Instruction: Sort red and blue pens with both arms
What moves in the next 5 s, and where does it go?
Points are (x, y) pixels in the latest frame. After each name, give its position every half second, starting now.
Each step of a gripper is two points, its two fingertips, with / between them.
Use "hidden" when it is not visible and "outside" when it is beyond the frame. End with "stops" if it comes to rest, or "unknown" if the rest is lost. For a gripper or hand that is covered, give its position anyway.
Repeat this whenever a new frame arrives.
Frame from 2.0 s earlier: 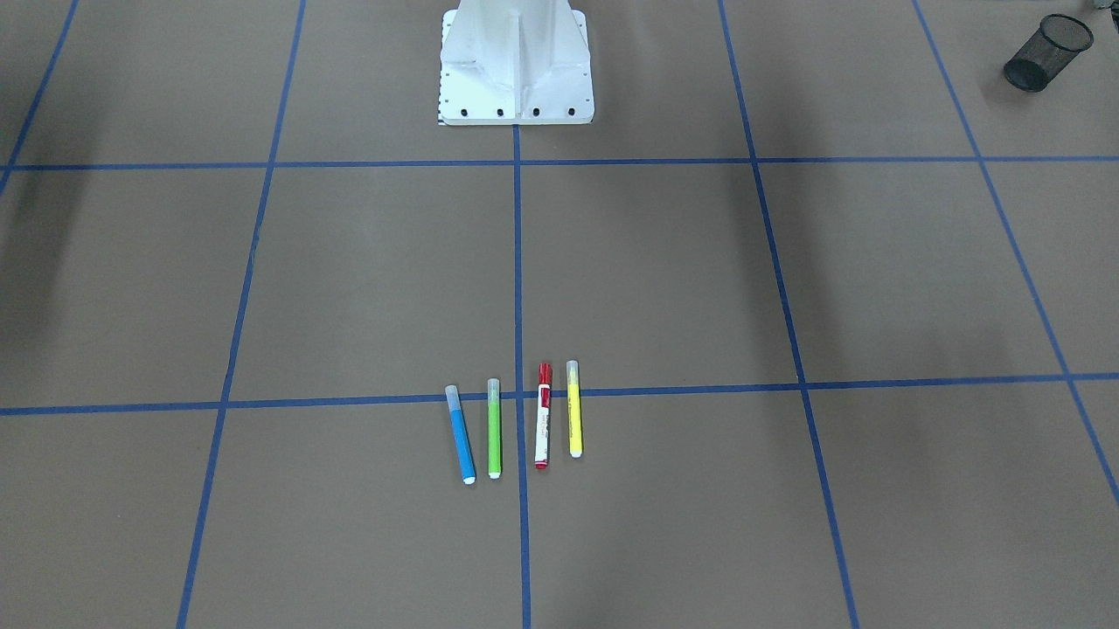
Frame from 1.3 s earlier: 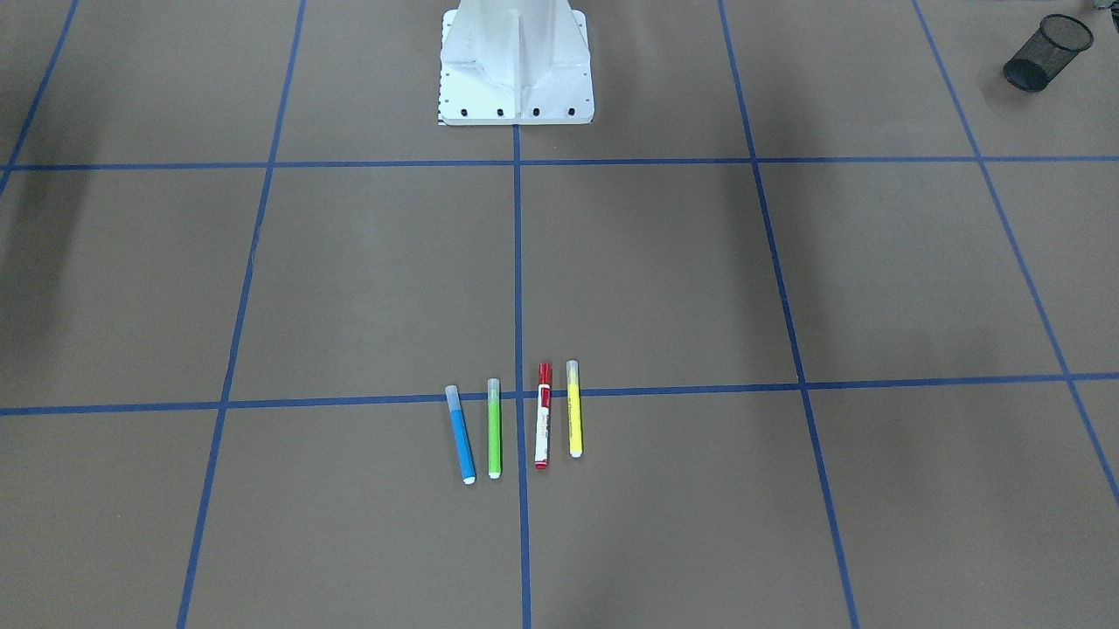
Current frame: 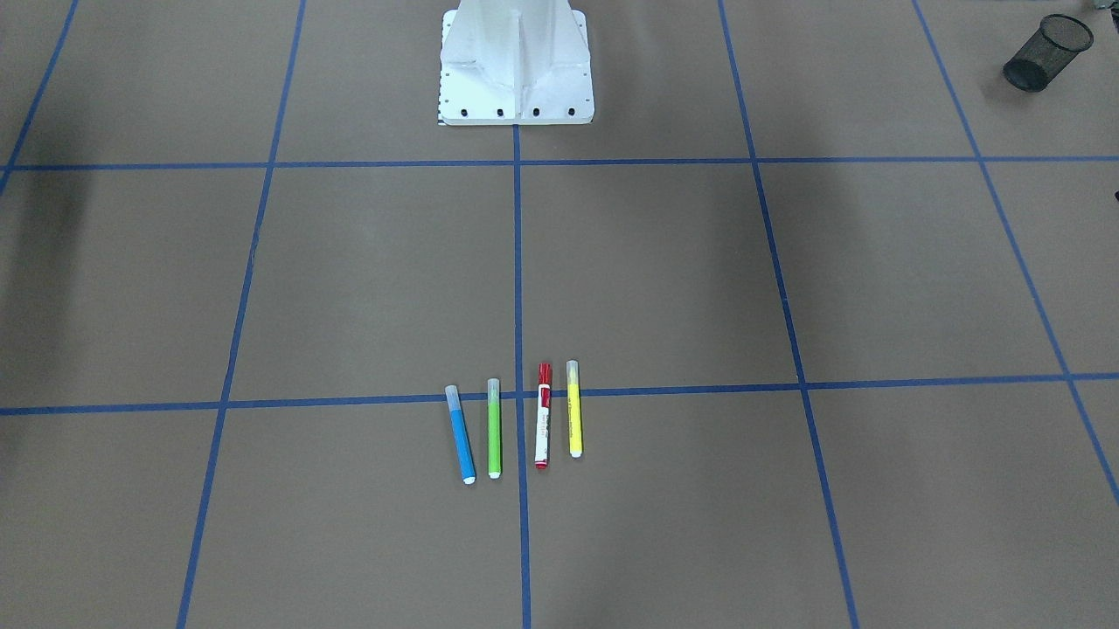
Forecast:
right gripper: outside outside (797, 269)/(804, 253) (723, 297)/(738, 286) (626, 333)/(652, 328) (529, 369)/(566, 371) (529, 375)/(565, 377) (530, 380)/(562, 381) (531, 380)/(558, 382) (532, 380)/(553, 380) (533, 376)/(549, 376)

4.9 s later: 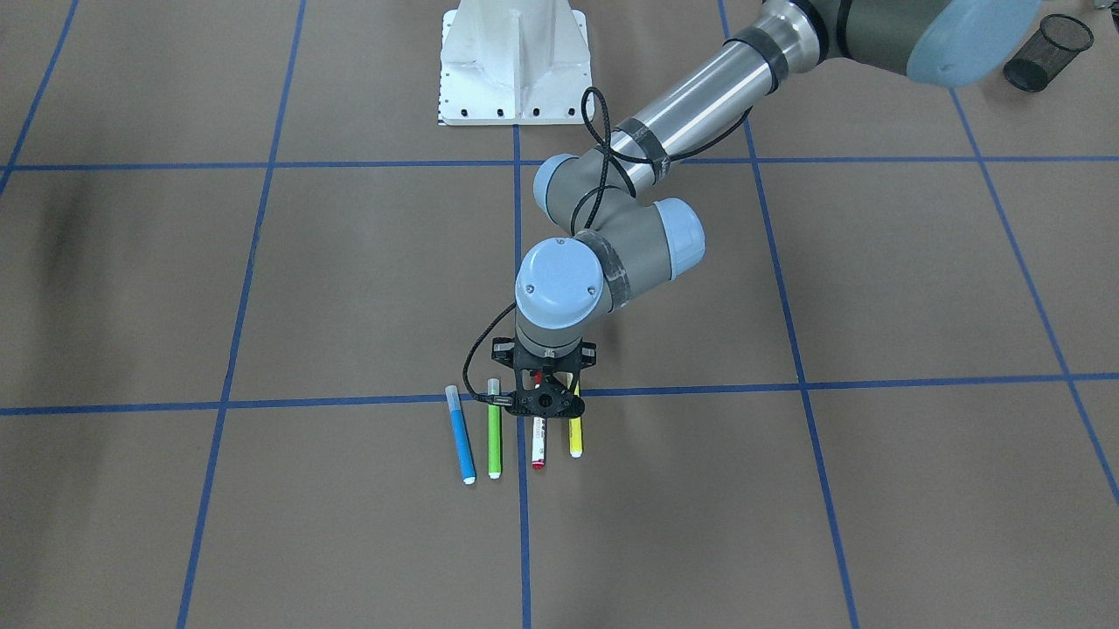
red and white marker pen: (539, 414) (538, 399) (541, 381) (636, 303) (756, 228) (921, 157) (1047, 90) (1097, 45) (1104, 36) (1112, 28) (1107, 20)
right gripper: (533, 379)/(549, 379) (533, 363)/(549, 364) (537, 344)/(553, 346) (636, 265)/(652, 268) (761, 191)/(776, 194) (930, 125)/(944, 128) (1057, 61)/(1070, 65) (1103, 19)/(1116, 23) outside outside outside

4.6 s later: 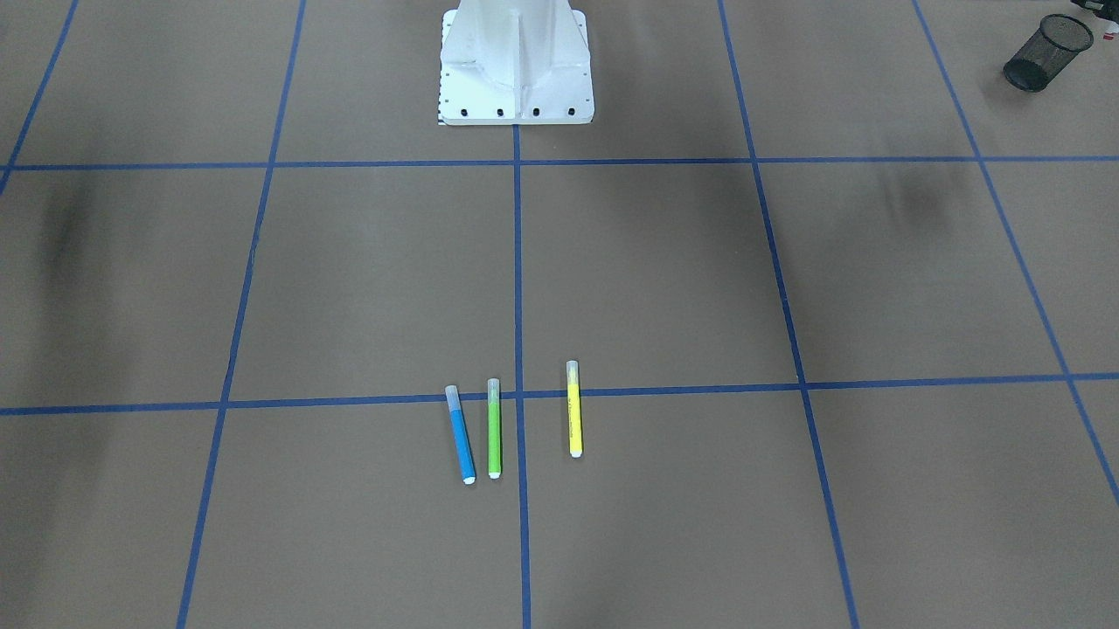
red and white marker pen: (1114, 26) (1105, 18) (1097, 10) (1088, 2) (1081, 8) (1070, 21) (1051, 45) stops

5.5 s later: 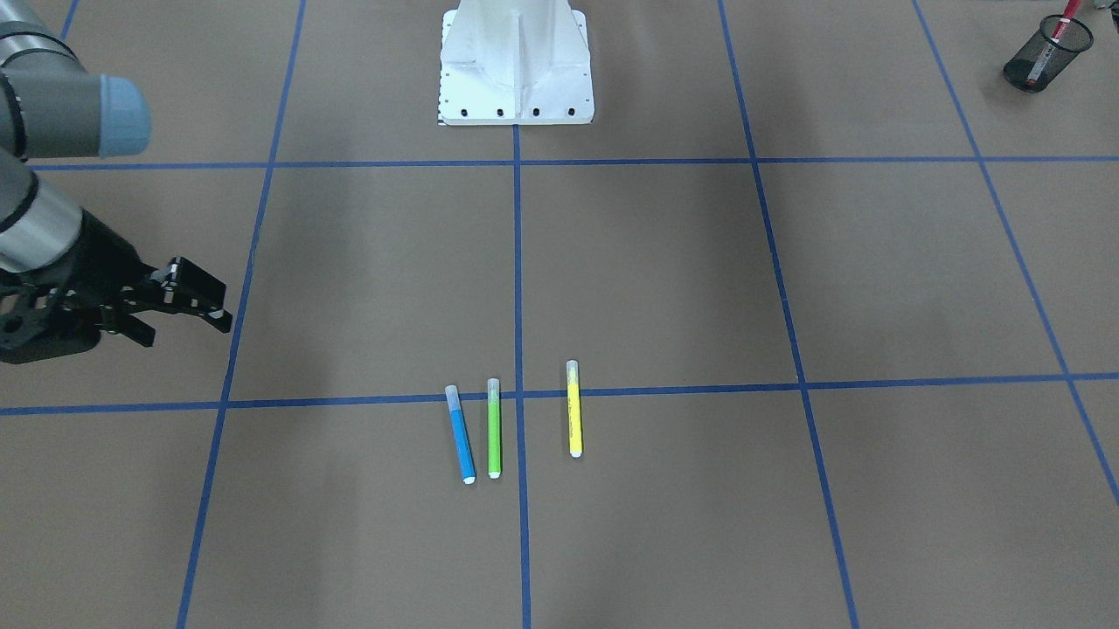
blue marker pen: (460, 433) (460, 433) (460, 433) (460, 433) (460, 433) (460, 433) (460, 433) (459, 434) (458, 435) (450, 427) (438, 414)
left gripper: (227, 328)/(220, 309) (288, 350)/(295, 335) (348, 372)/(370, 362) (408, 393)/(445, 388) (427, 395)/(463, 391) (433, 395)/(468, 391) (438, 401)/(469, 399) (442, 403)/(467, 401) (446, 403)/(464, 402) (439, 395)/(454, 393) (424, 381)/(439, 378)

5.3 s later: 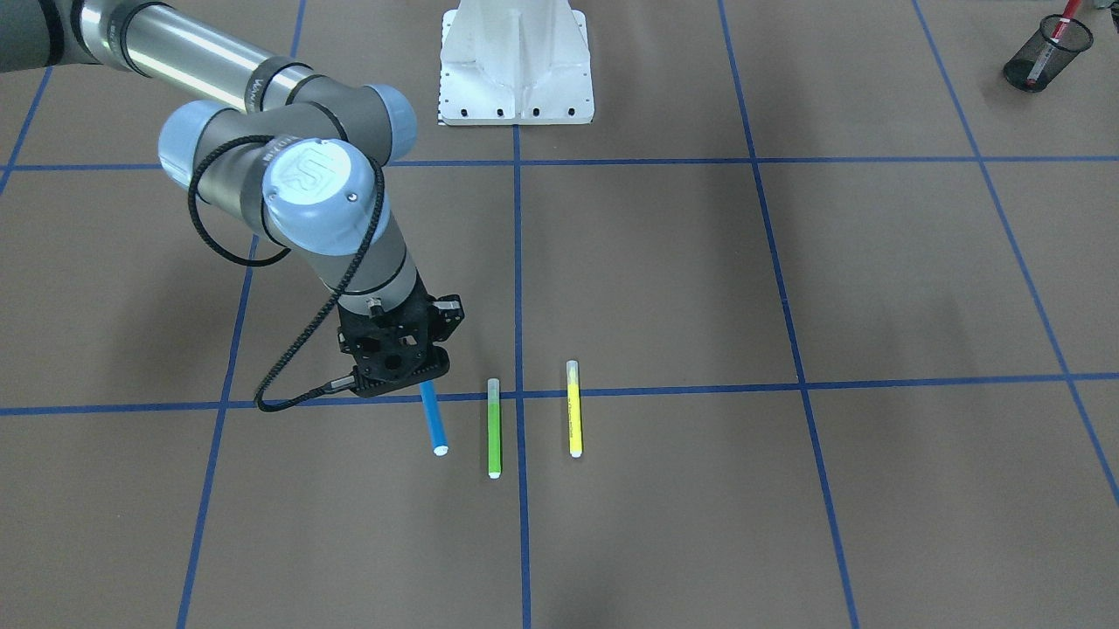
blue marker pen: (430, 405) (337, 337) (244, 268) (151, 206) (68, 175) hidden hidden hidden hidden hidden hidden
left gripper: (414, 372)/(430, 369) (316, 305)/(331, 300) (218, 238)/(233, 231) (121, 179)/(134, 170) (35, 152)/(47, 143) outside outside outside outside outside outside

